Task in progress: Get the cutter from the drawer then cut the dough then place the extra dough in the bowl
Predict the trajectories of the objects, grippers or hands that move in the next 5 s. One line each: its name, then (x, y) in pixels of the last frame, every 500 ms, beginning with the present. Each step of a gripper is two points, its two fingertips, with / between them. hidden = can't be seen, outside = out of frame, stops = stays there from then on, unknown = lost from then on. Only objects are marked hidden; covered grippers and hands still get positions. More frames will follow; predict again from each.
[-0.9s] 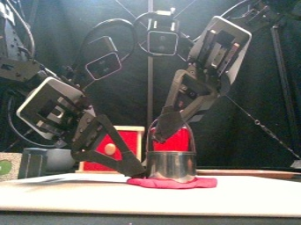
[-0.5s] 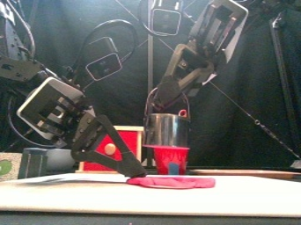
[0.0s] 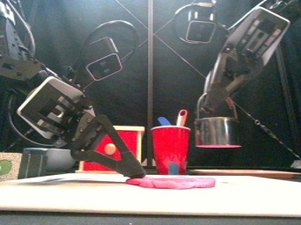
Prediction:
metal round cutter with handle: (218, 123) (251, 140) (246, 157) stops
pink dough: (172, 182) (160, 177) (159, 175) (157, 170) (152, 179) (152, 179) (152, 179) (150, 179) (148, 179) (142, 160) (125, 109)
robot's left gripper: (144, 172)/(142, 174) (141, 154)/(140, 152) (143, 147)/(142, 145) (145, 139)/(146, 134) (146, 131)/(148, 126) (145, 140)/(145, 132) (146, 163)/(140, 163) (148, 169)/(144, 170) (145, 170)/(139, 173) (153, 141)/(148, 139) (141, 67)/(139, 61)
robot's right gripper: (205, 104)/(202, 108) (237, 122)/(234, 125) (237, 118)/(227, 130) (232, 111)/(221, 126) (226, 103)/(215, 122) (218, 91)/(208, 112) (220, 94)/(210, 114) (222, 96)/(211, 116) (222, 97)/(211, 116) (223, 98)/(212, 118) (225, 101)/(214, 120)

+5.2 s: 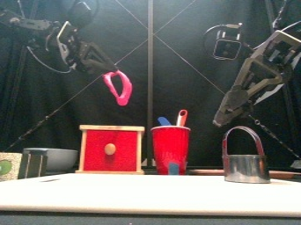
pink dough: (119, 87) (87, 111) (56, 134) (54, 140) (56, 140) (63, 133) hidden hidden hidden hidden hidden
robot's left gripper: (117, 68)/(117, 63) (78, 86)/(78, 83) (61, 116)/(62, 115) (60, 126)/(65, 120) (53, 133)/(65, 120) (61, 123)/(72, 109) (60, 123)/(72, 109) (69, 112)/(73, 103) (77, 82)/(71, 75) stops
robot's right gripper: (226, 103)/(215, 121) (229, 105)/(217, 123) (230, 106)/(218, 124) (230, 109)/(219, 127) (231, 111)/(219, 128) (231, 111)/(219, 128) (230, 111)/(219, 128) (223, 106)/(213, 123) (202, 79)/(194, 95) (204, 67)/(196, 83) (206, 65)/(198, 81)

